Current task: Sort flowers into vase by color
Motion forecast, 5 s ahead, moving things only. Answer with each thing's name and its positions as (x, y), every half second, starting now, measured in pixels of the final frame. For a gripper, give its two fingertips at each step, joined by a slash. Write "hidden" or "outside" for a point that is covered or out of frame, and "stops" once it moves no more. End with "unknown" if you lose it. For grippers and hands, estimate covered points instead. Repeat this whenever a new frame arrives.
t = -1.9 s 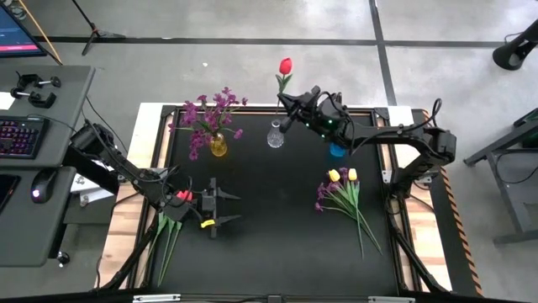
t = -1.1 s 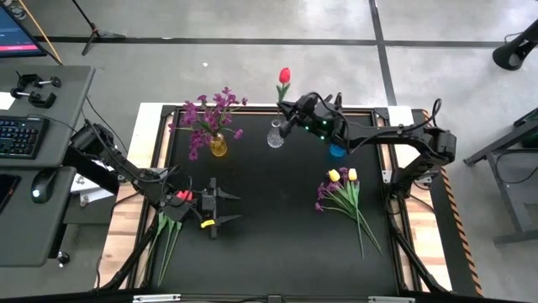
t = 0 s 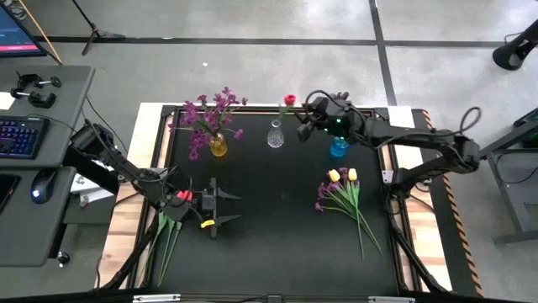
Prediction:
yellow tulip: (356, 206) (356, 206) (356, 206) (356, 204) (358, 198) (359, 191) (360, 166) (359, 113) (340, 113) (335, 84) (372, 87)
right gripper: (293, 113)/(303, 104) (309, 137)/(314, 127) (326, 177)/(334, 167) (347, 207)/(357, 196) (352, 202)/(359, 194) (357, 196)/(362, 192) (359, 172)/(362, 169) (356, 119)/(360, 117) (341, 128)/(345, 126) (333, 95)/(336, 93) (364, 98)/(367, 96)

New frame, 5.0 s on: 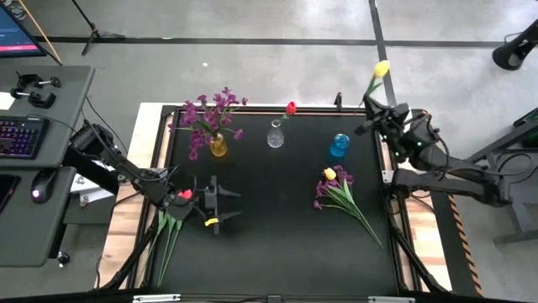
yellow tulip: (372, 87) (358, 96) (360, 95) (358, 95) (355, 95) (352, 100) (349, 104) (345, 106) (341, 109) stops
right gripper: (364, 98)/(367, 96) (354, 107)/(356, 106) (356, 106)/(358, 103) (354, 105)/(357, 102) (351, 104)/(354, 102) (349, 109)/(352, 107) (348, 121)/(352, 118) (348, 143)/(352, 138) (347, 166)/(353, 158) (350, 190)/(357, 181) (349, 207)/(357, 197)

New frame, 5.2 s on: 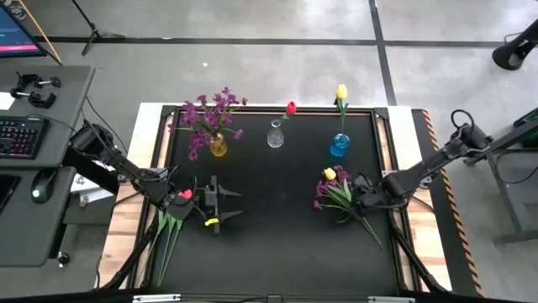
yellow tulip: (350, 203) (350, 203) (350, 203) (350, 203) (350, 203) (350, 202) (351, 202) (346, 201) (341, 195) (353, 162) (365, 129)
right gripper: (346, 210)/(356, 199) (346, 211)/(356, 201) (347, 210)/(356, 202) (347, 210)/(356, 202) (348, 210)/(356, 202) (351, 208)/(355, 204) (352, 207)/(355, 204) (349, 207)/(351, 204) (345, 201)/(348, 198) (353, 169)/(356, 166) (360, 137)/(363, 135)

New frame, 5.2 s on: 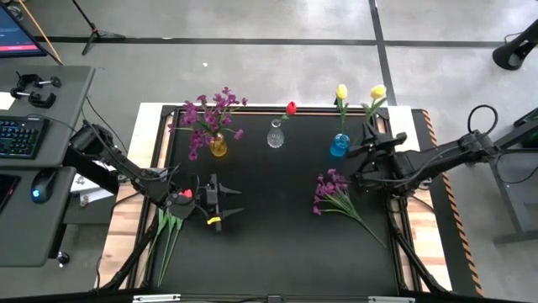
yellow tulip: (370, 115) (346, 127) (344, 110) (355, 107) (366, 105) (365, 107) (356, 114) (349, 118) (348, 112) stops
left gripper: (243, 193)/(245, 209) (243, 192)/(245, 208) (243, 192)/(245, 208) (243, 191)/(245, 206) (243, 190)/(246, 205) (243, 189)/(246, 205) (243, 189)/(246, 205) (243, 189)/(246, 205) (243, 189)/(246, 205) (240, 210)/(240, 224) (207, 229)/(198, 236)
right gripper: (363, 124)/(367, 122) (346, 139)/(350, 137) (343, 124)/(346, 121) (350, 121)/(353, 118) (356, 117)/(360, 115) (355, 119)/(360, 116) (349, 125)/(355, 120) (344, 131)/(352, 125) (341, 140)/(353, 132) (328, 173)/(333, 162) (327, 173)/(330, 160)

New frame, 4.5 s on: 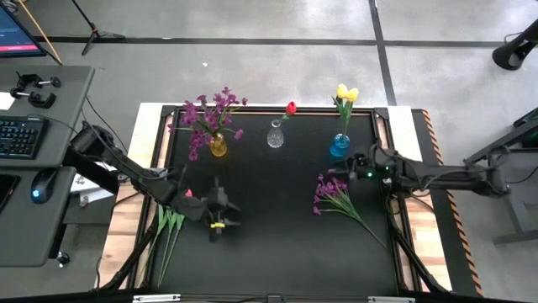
red tulip: (177, 230) (177, 230) (177, 230) (177, 230) (177, 230) (180, 229) (195, 219) (222, 183) (250, 148) (264, 109) (264, 84)
left gripper: (240, 210)/(240, 224) (207, 229)/(198, 236) (187, 232)/(173, 232) (184, 234)/(170, 231) (181, 235)/(170, 232) (177, 237)/(174, 235) (186, 228)/(183, 227) (217, 188)/(216, 189) (249, 148)/(249, 151) (266, 108)/(267, 112) (268, 88)/(268, 91)
right gripper: (328, 173)/(333, 162) (327, 173)/(330, 160) (310, 178)/(313, 163) (295, 183)/(298, 167) stops

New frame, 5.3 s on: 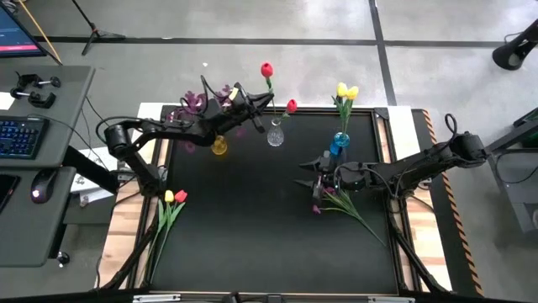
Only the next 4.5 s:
red tulip: (270, 88) (272, 93) (270, 111) stops
left gripper: (273, 93)/(273, 96) (274, 96)/(275, 100) (267, 94)/(272, 102) (254, 89)/(259, 101) (252, 93)/(258, 105) (250, 98)/(256, 109) (247, 121)/(251, 133) (244, 171)/(240, 184) (233, 215)/(223, 226) (190, 227)/(176, 227)
right gripper: (293, 180)/(298, 165) (293, 180)/(298, 165) (293, 180)/(298, 165) (293, 180)/(297, 165) (290, 182)/(294, 167) (287, 183)/(291, 168) (285, 186)/(288, 170) (283, 189)/(285, 173) stops

